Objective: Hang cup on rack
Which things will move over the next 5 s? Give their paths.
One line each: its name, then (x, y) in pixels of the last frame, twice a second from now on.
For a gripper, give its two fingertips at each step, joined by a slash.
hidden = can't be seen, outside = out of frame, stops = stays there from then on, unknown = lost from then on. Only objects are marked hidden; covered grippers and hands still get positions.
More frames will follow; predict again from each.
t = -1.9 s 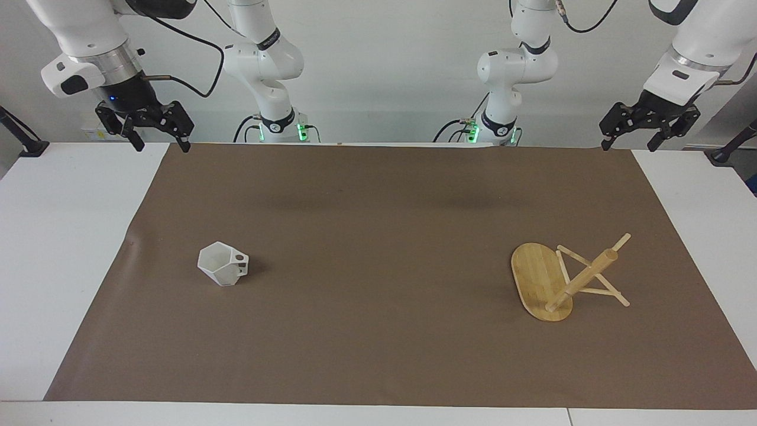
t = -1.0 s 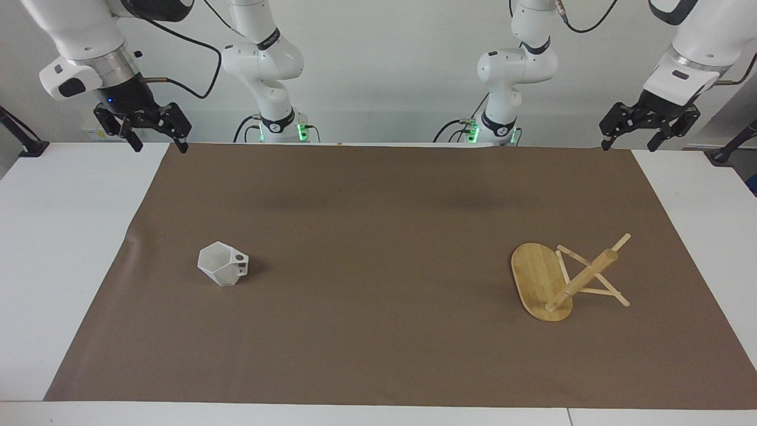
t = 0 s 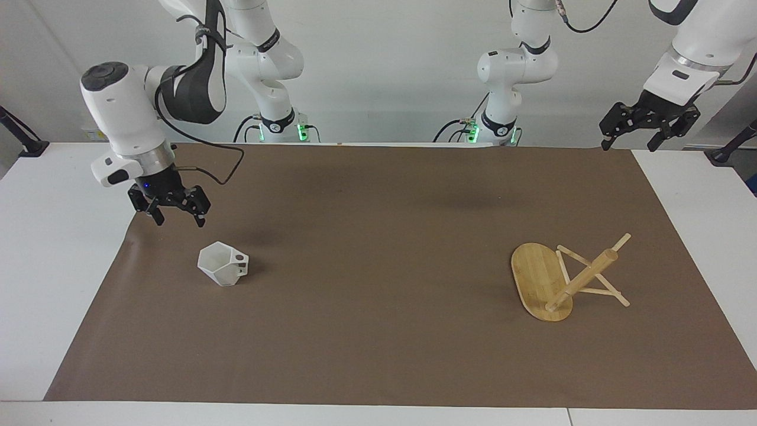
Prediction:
white hexagonal cup: (222, 264) (222, 264) (222, 264) (221, 265) (222, 264) (301, 224) (404, 180) (467, 156) (486, 148) stops
robot's left gripper: (608, 146)/(651, 146) (608, 146)/(651, 146) (608, 146)/(651, 146) (608, 146)/(651, 146) (608, 146)/(651, 146) (608, 146)/(651, 146) (607, 146)/(650, 146) (599, 141)/(642, 143) (583, 150)/(625, 165) (561, 152)/(598, 177) (536, 153)/(567, 181)
robot's right gripper: (162, 222)/(201, 224) (175, 253)/(211, 254) (184, 261)/(211, 262) (199, 263)/(201, 263) (225, 250)/(226, 250) (343, 200)/(344, 199) (427, 170)/(428, 169) (452, 161)/(454, 160) (460, 157)/(461, 156) stops

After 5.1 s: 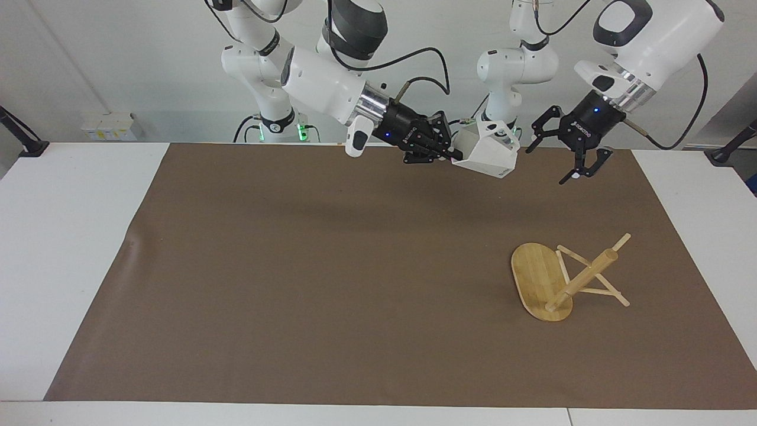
white hexagonal cup: (486, 149) (484, 151) (490, 147) (499, 143) (504, 142) (506, 138) (507, 135) (506, 138) stops
robot's left gripper: (531, 153)/(562, 182) (524, 156)/(554, 185) (510, 158)/(538, 188) (515, 158)/(542, 189) (515, 159)/(538, 188) (511, 152)/(528, 181) (517, 145)/(534, 175) (521, 150)/(540, 180) (515, 146)/(534, 176) (511, 141)/(529, 171) (505, 138)/(523, 169)
robot's right gripper: (460, 160)/(461, 159) (458, 162)/(459, 161) (460, 160)/(461, 159) (476, 151)/(477, 150) stops

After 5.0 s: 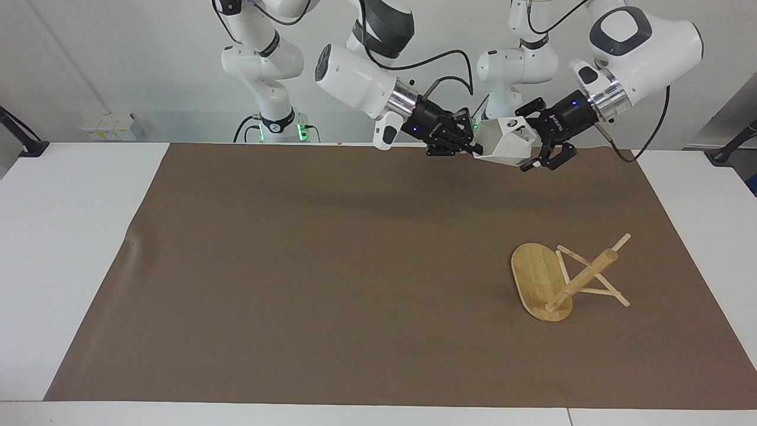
white hexagonal cup: (505, 141) (505, 141) (504, 141) (503, 141) (505, 143) (509, 163) (512, 192) (516, 220) (523, 241) (535, 250) (540, 255)
robot's left gripper: (505, 138)/(523, 169) (504, 143)/(517, 166) (504, 143)/(517, 166) (503, 143)/(516, 166) (508, 149)/(523, 171) (508, 165)/(529, 186) (504, 181)/(530, 197) (507, 213)/(533, 225) (511, 225)/(537, 237) (523, 233)/(550, 244) (525, 241)/(551, 251)
robot's right gripper: (480, 153)/(481, 152) (480, 154)/(481, 153) (480, 154)/(481, 153) (469, 159)/(488, 145) (459, 164)/(487, 142) (328, 213)/(353, 199) (312, 217)/(338, 206) (312, 217)/(338, 206) (278, 224)/(310, 217) (278, 224)/(310, 217) (270, 225)/(304, 217)

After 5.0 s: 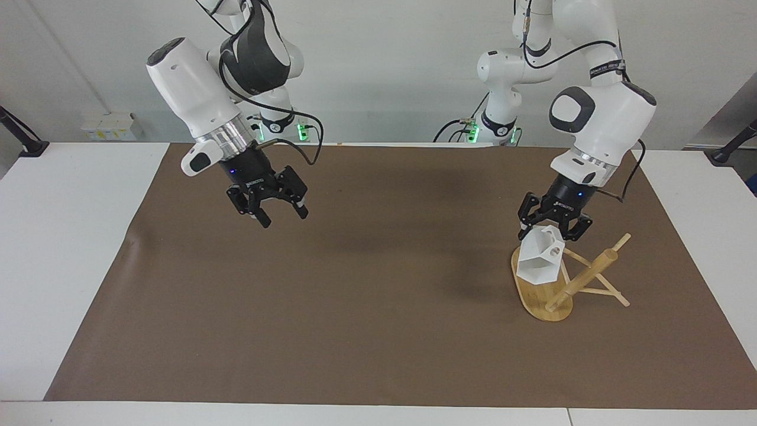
white hexagonal cup: (541, 256) (555, 263) (564, 266) (568, 267) (567, 271) (565, 277) stops
robot's left gripper: (525, 242)/(552, 251) (536, 249)/(562, 257) (540, 251)/(565, 257) (542, 254)/(564, 257) (541, 242)/(574, 247) (551, 201)/(590, 206) (570, 164)/(614, 168) stops
robot's right gripper: (270, 225)/(305, 217) (259, 205)/(289, 202) (236, 205)/(269, 206) (212, 199)/(249, 204) (200, 190)/(238, 196) (191, 180)/(230, 185) (178, 170)/(218, 176) (166, 159)/(208, 165) (154, 163)/(198, 165) stops

